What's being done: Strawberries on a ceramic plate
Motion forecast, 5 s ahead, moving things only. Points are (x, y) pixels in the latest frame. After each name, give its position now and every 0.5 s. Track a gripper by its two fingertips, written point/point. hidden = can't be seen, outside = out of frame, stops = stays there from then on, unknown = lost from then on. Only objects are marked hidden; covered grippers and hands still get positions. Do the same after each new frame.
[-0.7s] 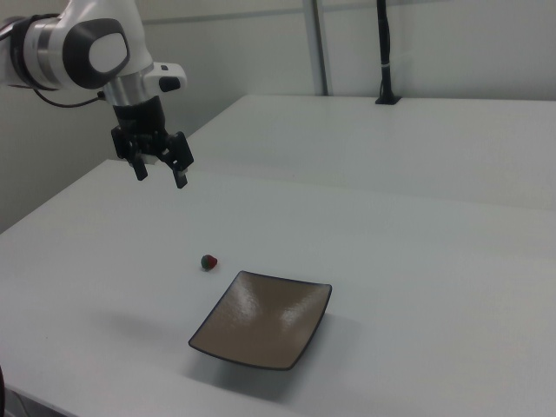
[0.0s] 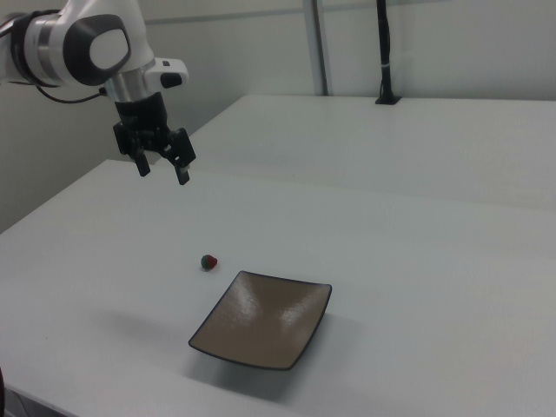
small red strawberry: (208, 262) (208, 262) (208, 262) (208, 262) (208, 262) (208, 262) (208, 262) (208, 262) (208, 262) (210, 255) (212, 244)
gripper: (184, 182)/(148, 175) (189, 177)/(154, 169) (191, 172)/(160, 160) (186, 182)/(157, 170) (189, 204)/(160, 196) (204, 223)/(175, 215) (213, 240)/(184, 233) (221, 254)/(192, 249) (223, 264)/(198, 260) (217, 265)/(207, 264) (219, 248)/(209, 246)

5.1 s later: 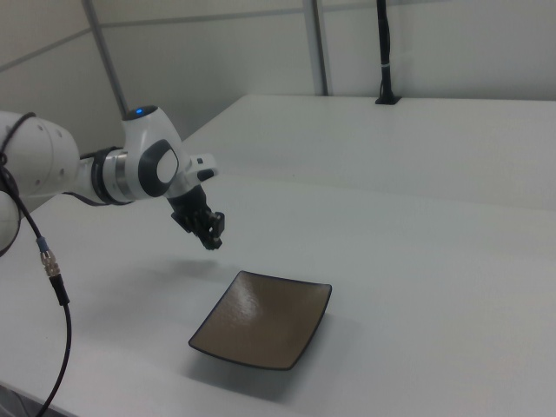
small red strawberry: (212, 242) (205, 227) (198, 211) (219, 228) (240, 265) (254, 299) (259, 316) (258, 323) (252, 322) stops
gripper: (218, 245)/(208, 243) (209, 212)/(199, 209) (204, 211)/(192, 210) (228, 232)/(213, 232) (248, 269)/(233, 269) (269, 305)/(254, 304) (271, 320)/(256, 319) (285, 308)/(244, 305) (238, 213)/(197, 207) (210, 178)/(171, 171) (220, 167)/(182, 161)

